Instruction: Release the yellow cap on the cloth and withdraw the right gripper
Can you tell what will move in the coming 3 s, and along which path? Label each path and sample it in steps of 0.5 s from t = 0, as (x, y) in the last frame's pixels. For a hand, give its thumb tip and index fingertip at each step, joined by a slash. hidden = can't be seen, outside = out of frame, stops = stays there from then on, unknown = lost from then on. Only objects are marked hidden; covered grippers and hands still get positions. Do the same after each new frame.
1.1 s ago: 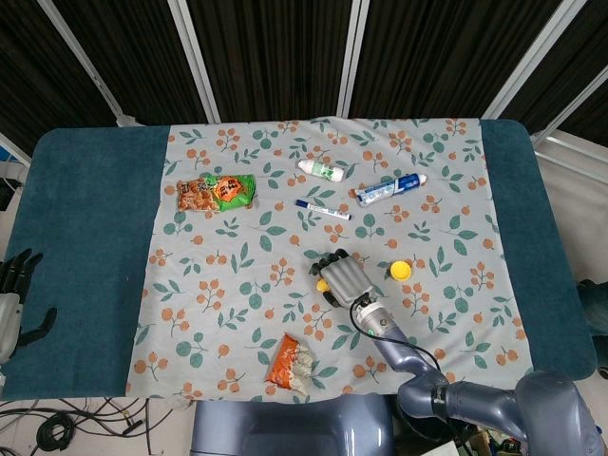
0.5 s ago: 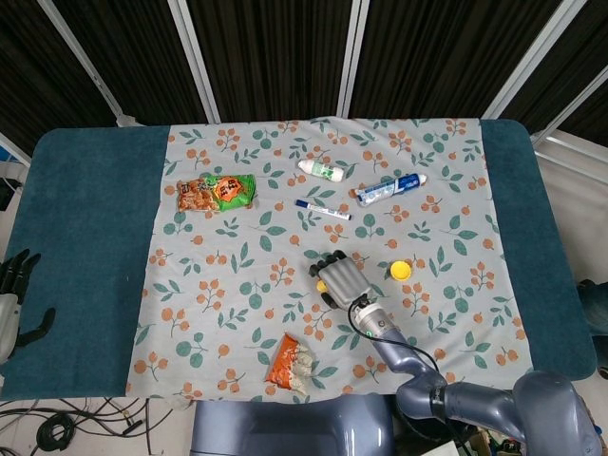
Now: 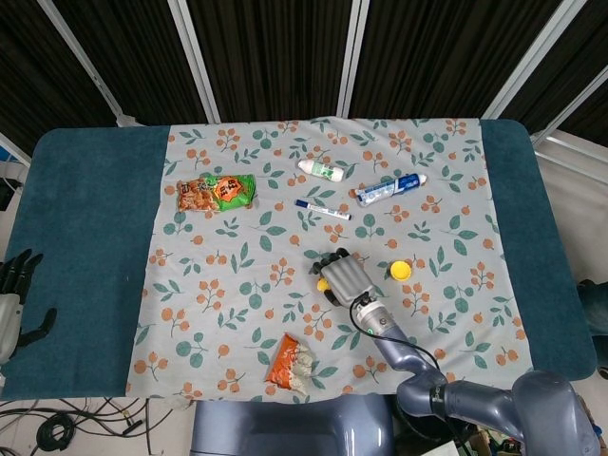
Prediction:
small yellow cap: (324, 284) (322, 286) (335, 263) (385, 251) (400, 264) (399, 270) (400, 271)
right robot hand: (326, 292)/(315, 273) (326, 294)/(317, 277) (338, 272)/(331, 255) (389, 260)/(381, 242) (403, 272)/(396, 254) (406, 280)/(395, 254) (413, 287)/(393, 239)

